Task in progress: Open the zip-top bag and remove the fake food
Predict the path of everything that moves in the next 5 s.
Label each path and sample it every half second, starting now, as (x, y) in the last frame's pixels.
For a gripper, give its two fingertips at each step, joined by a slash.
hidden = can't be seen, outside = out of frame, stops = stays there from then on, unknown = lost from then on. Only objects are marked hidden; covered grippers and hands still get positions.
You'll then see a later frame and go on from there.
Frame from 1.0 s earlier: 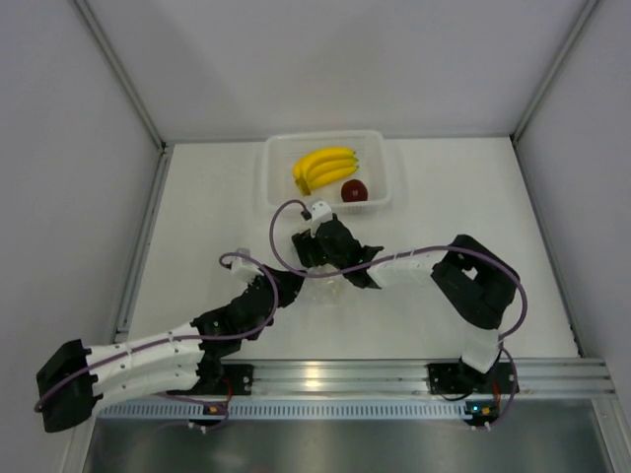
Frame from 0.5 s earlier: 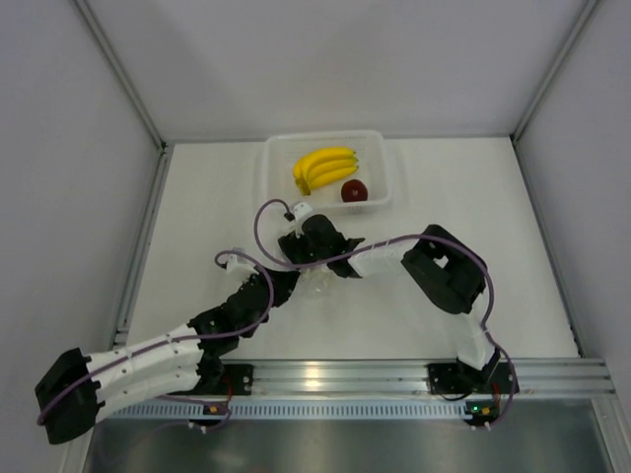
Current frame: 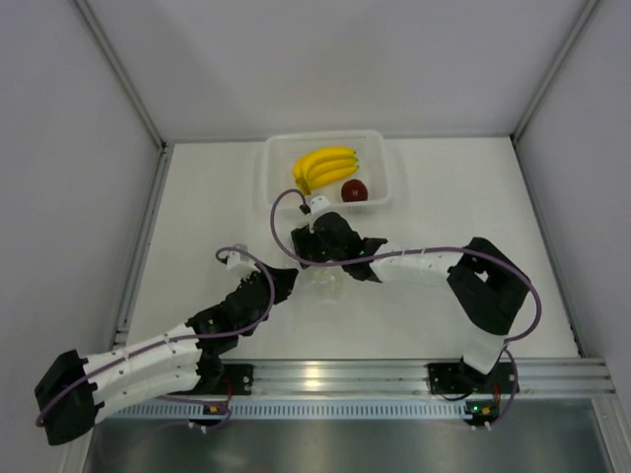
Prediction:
clear zip-top bag: (317, 268) (315, 289) (333, 298) (315, 282) (287, 276) (276, 274) (258, 266) (245, 250) (247, 253) (254, 271) (261, 276)
green bell pepper: hidden hidden (319, 267) (298, 255) (307, 250) (347, 171) hidden (328, 193) stops
robot's left gripper: (295, 270)/(295, 270) (289, 263)/(289, 263) (300, 270)/(300, 270) (292, 267)/(292, 267) (264, 267)/(264, 267) (253, 270)/(253, 270) (239, 260)/(239, 260) (226, 243)/(226, 243) (233, 232)/(233, 232) (283, 259)/(283, 259) (285, 252)/(319, 258)
robot's right gripper: (296, 254)/(317, 243) (307, 291)/(327, 277) (309, 280)/(329, 265) (286, 273)/(300, 255) (294, 279)/(305, 258) (340, 175)/(364, 170) (338, 177)/(367, 171) (333, 167)/(365, 160) (385, 227)/(418, 220) (429, 240)/(467, 236) (423, 245)/(460, 240)

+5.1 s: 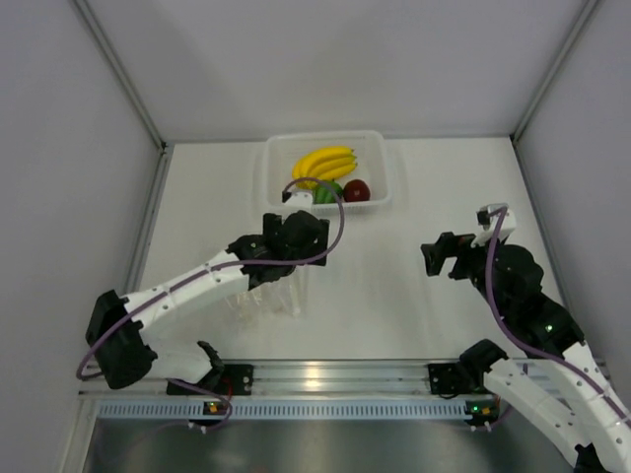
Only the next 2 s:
robot's left gripper: (282, 243)/(318, 247) (212, 233)/(251, 229) (183, 242)/(224, 237) (177, 246)/(216, 237) (180, 246)/(218, 238)
robot's right gripper: (423, 245)/(461, 240) (435, 238)/(475, 237) (450, 238)/(492, 239) (443, 240)/(483, 241) (440, 240)/(481, 241)

